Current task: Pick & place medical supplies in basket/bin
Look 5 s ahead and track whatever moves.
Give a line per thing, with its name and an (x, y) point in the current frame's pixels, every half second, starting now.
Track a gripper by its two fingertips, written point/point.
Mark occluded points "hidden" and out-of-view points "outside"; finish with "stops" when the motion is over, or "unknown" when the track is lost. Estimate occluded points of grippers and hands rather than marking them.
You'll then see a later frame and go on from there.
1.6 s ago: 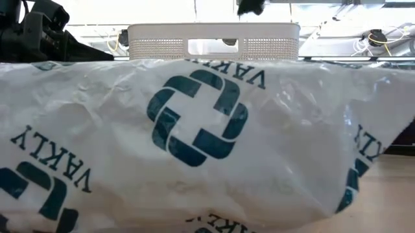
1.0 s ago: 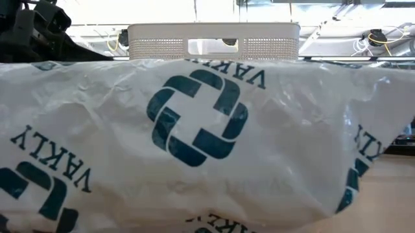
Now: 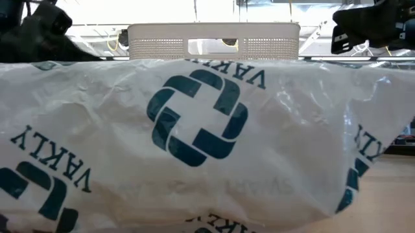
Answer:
robot's left gripper: (115, 64)/(114, 63) outside outside (279, 54)/(258, 68) (307, 57)/(281, 69) (316, 102)/(273, 133) (308, 138)/(255, 172) (289, 154)/(262, 169) (304, 56)/(285, 69) outside outside
robot's right gripper: (335, 24)/(335, 24) (338, 22)/(338, 22) (339, 17)/(339, 17) (339, 16)/(339, 16) (339, 18)/(339, 18) (338, 23)/(338, 23) (337, 31)/(337, 31) (337, 35)/(337, 35) (337, 34)/(337, 34) (337, 30)/(337, 30) (337, 31)/(337, 31)

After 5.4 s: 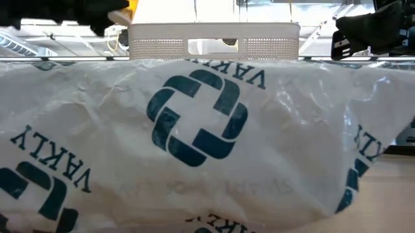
orange pill bottle with white cap: (126, 8) (119, 22) hidden (231, 25) hidden hidden hidden (228, 51) hidden hidden hidden
robot's left gripper: (135, 10)/(132, 3) (127, 27)/(126, 18) outside (226, 29)/(231, 23) (235, 100)/(239, 96) (221, 113)/(222, 109) (220, 112)/(217, 109) (223, 81)/(219, 78) (206, 107)/(204, 104) (196, 132)/(193, 129) (209, 113)/(206, 108)
robot's right gripper: (337, 31)/(337, 31) (337, 31)/(337, 31) (337, 27)/(337, 27) (337, 27)/(337, 27) (337, 31)/(337, 31) (337, 30)/(337, 30) (337, 31)/(337, 31) (342, 35)/(342, 35) (345, 31)/(345, 31) (345, 21)/(345, 21) (347, 10)/(347, 10)

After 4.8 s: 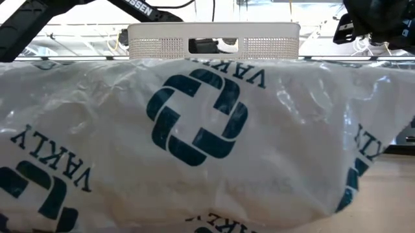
robot's left gripper: (204, 125)/(201, 123) (200, 55)/(195, 53) outside (131, 26)/(131, 26) (124, 40)/(124, 39) (124, 39)/(124, 39) (125, 57)/(124, 56) (126, 60)/(126, 59) (126, 60)/(126, 59) (127, 59)/(126, 57) (126, 56)/(125, 55)
robot's right gripper: (346, 13)/(346, 13) (349, 10)/(349, 10) (349, 11)/(349, 11) (335, 20)/(335, 20) (318, 35)/(318, 35) outside (299, 36)/(282, 41) (251, 133)/(245, 120) (242, 137)/(239, 125) (251, 147)/(248, 133) (252, 192)/(248, 173)

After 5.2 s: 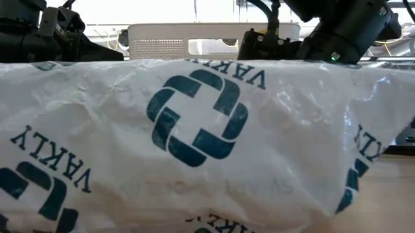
red plastic packet: hidden (287, 16) (331, 1) (322, 7) (278, 13) (229, 32) hidden hidden hidden hidden hidden
robot's left gripper: (126, 56)/(125, 55) (126, 55)/(125, 54) (126, 56)/(125, 54) (126, 42)/(125, 41) (126, 42)/(125, 41) (126, 41)/(125, 40) (126, 42)/(125, 41) (126, 43)/(126, 42) (126, 44)/(126, 43) (126, 49)/(126, 48) (126, 49)/(126, 48)
robot's right gripper: (251, 192)/(246, 177) (278, 53)/(266, 61) outside (324, 18)/(317, 24) outside (221, 81)/(220, 80) (215, 127)/(213, 126) (221, 135)/(218, 135) (222, 112)/(219, 110) outside outside

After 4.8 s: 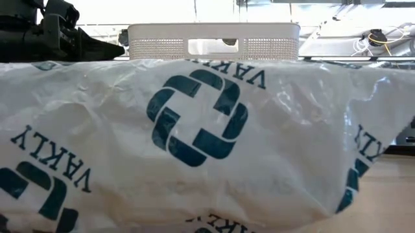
white Vakly plastic package: (191, 146) (191, 146) (191, 146) (191, 146) (191, 146) (191, 146) (191, 146) (191, 146) (196, 146) (203, 145) hidden
robot's left gripper: (126, 49)/(126, 48) (126, 49)/(126, 48) (127, 50)/(126, 49) (127, 51)/(126, 50) (125, 51)/(125, 50) outside (68, 46)/(61, 45) (26, 68)/outside (67, 94)/outside (2, 99)/outside outside
robot's right gripper: outside (322, 17)/(322, 17) outside (360, 19)/(360, 19) (356, 28)/(356, 28) (357, 29)/(357, 29) (360, 10)/(360, 10) (352, 15)/(352, 15) stops

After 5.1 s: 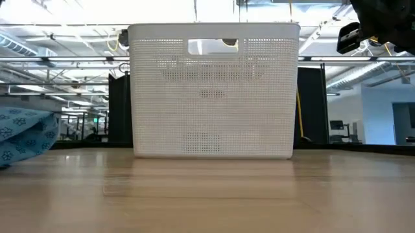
white Vakly plastic package: hidden (65, 3) (89, 10) (32, 10) hidden hidden (189, 14) (213, 74) (209, 107) (209, 114) (209, 116)
robot's left gripper: outside outside outside outside outside outside outside (222, 42)/(222, 42) (219, 90)/(219, 90) (220, 75)/(220, 74) (176, 27)/(175, 27)
robot's right gripper: (352, 17)/(352, 17) (352, 19)/(352, 19) (351, 29)/(351, 29) (351, 29)/(351, 29) (351, 26)/(351, 26) (353, 18)/(353, 18) (353, 17)/(353, 17) (352, 20)/(352, 20) (352, 20)/(352, 20) (345, 25)/(345, 25) (335, 43)/(335, 43)

